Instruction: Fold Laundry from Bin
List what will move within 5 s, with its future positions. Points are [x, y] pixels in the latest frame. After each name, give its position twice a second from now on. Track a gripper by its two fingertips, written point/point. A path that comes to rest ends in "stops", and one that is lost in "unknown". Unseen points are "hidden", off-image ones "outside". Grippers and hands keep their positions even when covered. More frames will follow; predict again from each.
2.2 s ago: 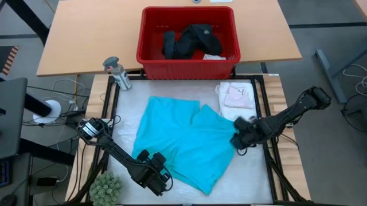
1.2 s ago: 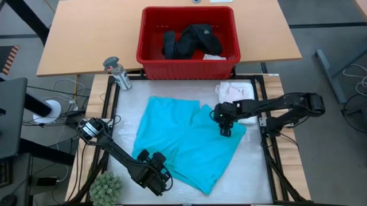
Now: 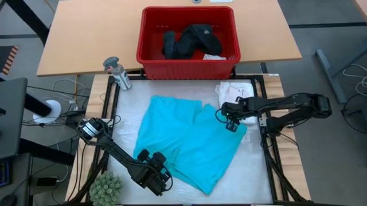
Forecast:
turquoise shorts: [188, 141] [188, 141] [188, 141] [188, 141] [188, 141] [188, 141] [188, 141] [188, 141] [189, 143] [192, 147] [192, 148]
robot's left gripper: [161, 161]/[161, 161] [161, 162]/[161, 162] [161, 161]/[161, 161] [162, 161]/[162, 161] [163, 162]/[163, 162] [163, 163]/[163, 163] [162, 163]/[162, 163] [162, 163]/[162, 163] [162, 164]/[162, 164] [162, 163]/[162, 163] [177, 176]/[177, 176]
robot's right gripper: [230, 116]/[230, 116] [228, 116]/[231, 112] [219, 133]/[220, 128] [220, 189]/[217, 183] [212, 196]/[207, 189] [212, 196]/[207, 189] [212, 192]/[207, 186] [211, 188]/[210, 188] [211, 195]/[211, 195] [220, 202]/[219, 201] outside/[216, 199]

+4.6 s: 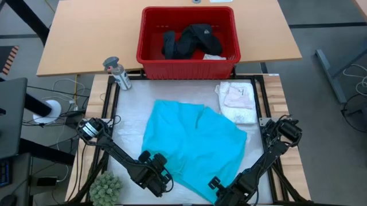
turquoise shorts: [193, 148] [192, 148] [190, 149] [181, 144] [170, 136] stops
robot's left gripper: [162, 163]/[162, 163] [183, 180]/[184, 180] [172, 173]/[172, 173] [154, 161]/[154, 161] [145, 144]/[145, 144] [173, 186]/[173, 192] [174, 191]/[175, 200] [170, 188]/[171, 197] [169, 180]/[170, 189] [167, 179]/[168, 188] [166, 184]/[167, 186]
robot's right gripper: [221, 203]/[219, 201] [224, 204]/[217, 195] [229, 197]/[225, 190] [222, 187]/[220, 180] [206, 173]/[205, 166] [210, 168]/[208, 160] [216, 172]/[213, 163] [220, 168]/[218, 160] [224, 161]/[222, 153] [224, 157]/[221, 150] [222, 154]/[222, 154]

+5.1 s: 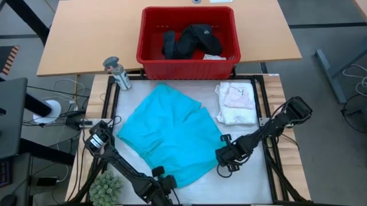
turquoise shorts: [171, 137] [171, 143] [175, 154] [168, 150] [165, 140] [162, 136] [159, 130] [158, 128] [158, 127] stops
robot's left gripper: [167, 186]/[167, 186] [168, 194]/[168, 194] outside [167, 200]/[167, 200] [157, 171]/[158, 171] [158, 162]/[158, 163] [161, 156]/[161, 156] [155, 158]/[155, 158] [148, 153]/[148, 153] [149, 153]/[149, 153] [151, 150]/[152, 150]
robot's right gripper: [222, 154]/[222, 154] [224, 161]/[224, 161] [228, 171]/[228, 171] [212, 146]/[212, 146] [199, 118]/[199, 118] [182, 109]/[182, 109] [165, 95]/[165, 95] [162, 99]/[162, 99] [157, 90]/[157, 90] [161, 93]/[161, 93] [172, 94]/[172, 94]

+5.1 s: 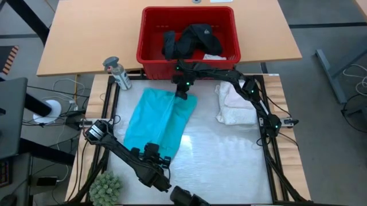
turquoise shorts: [158, 124] [157, 126] [159, 135] [166, 145] [170, 147] [171, 141] [171, 135] [169, 129] [169, 126] [169, 123] [167, 120]
robot's left gripper: [151, 150]/[151, 150] [151, 152]/[151, 152] [146, 160]/[146, 161] [141, 167]/[142, 167] [145, 161]/[145, 161] [148, 154]/[148, 154] [151, 149]/[151, 149] [152, 146]/[152, 146] [152, 144]/[152, 144] [151, 145]/[151, 145] [141, 137]/[141, 137]
robot's right gripper: [175, 96]/[175, 96] [179, 103]/[179, 103] [187, 114]/[187, 114] [196, 148]/[196, 148] [193, 125]/[193, 125] [183, 113]/[183, 113] [183, 106]/[183, 105] [176, 96]/[177, 92] [172, 90]/[173, 82] [174, 90]/[174, 82] [183, 102]/[180, 96]

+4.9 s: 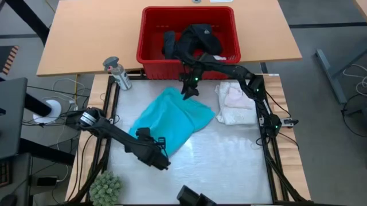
turquoise shorts: [169, 120] [162, 121] [162, 120] [162, 120] [162, 120] [162, 120] [162, 122] [167, 135] [171, 146] [175, 156] [176, 159]
robot's left gripper: [145, 138]/[145, 138] [131, 135]/[132, 135] [134, 125]/[142, 126] [148, 117]/[158, 119] [157, 132]/[159, 133] [154, 136]/[154, 136] [154, 141]/[154, 141] [154, 153]/[154, 153] [149, 173]/[149, 173] [161, 173]/[161, 174] [158, 143]/[161, 149]
robot's right gripper: [183, 100]/[181, 95] [179, 108]/[177, 102] [182, 113]/[179, 107] [182, 113]/[179, 107] [182, 111]/[180, 106] [182, 108]/[182, 108] [189, 111]/[189, 111] [195, 135]/[195, 135] [207, 167]/[207, 167] [209, 154]/[210, 152] [200, 149]/[198, 139]

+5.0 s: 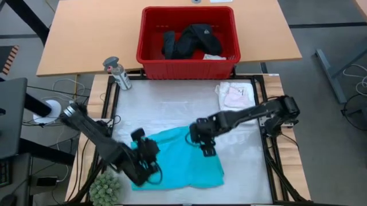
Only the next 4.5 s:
robot's left gripper: [158, 143]/[161, 149] [148, 134]/[149, 139] [152, 147]/[153, 152] [151, 150]/[152, 155] [144, 146]/[145, 151] [141, 150]/[143, 155] [140, 148]/[143, 157] [140, 152]/[141, 158] [142, 152]/[142, 152] [144, 150]/[144, 150]
robot's right gripper: [200, 149]/[198, 139] [191, 129]/[189, 120] [188, 137]/[185, 129] [190, 137]/[186, 129] [191, 140]/[187, 132] [193, 139]/[189, 132] [193, 139]/[189, 132] [194, 138]/[192, 132] [194, 135]/[194, 135] [194, 133]/[194, 133]

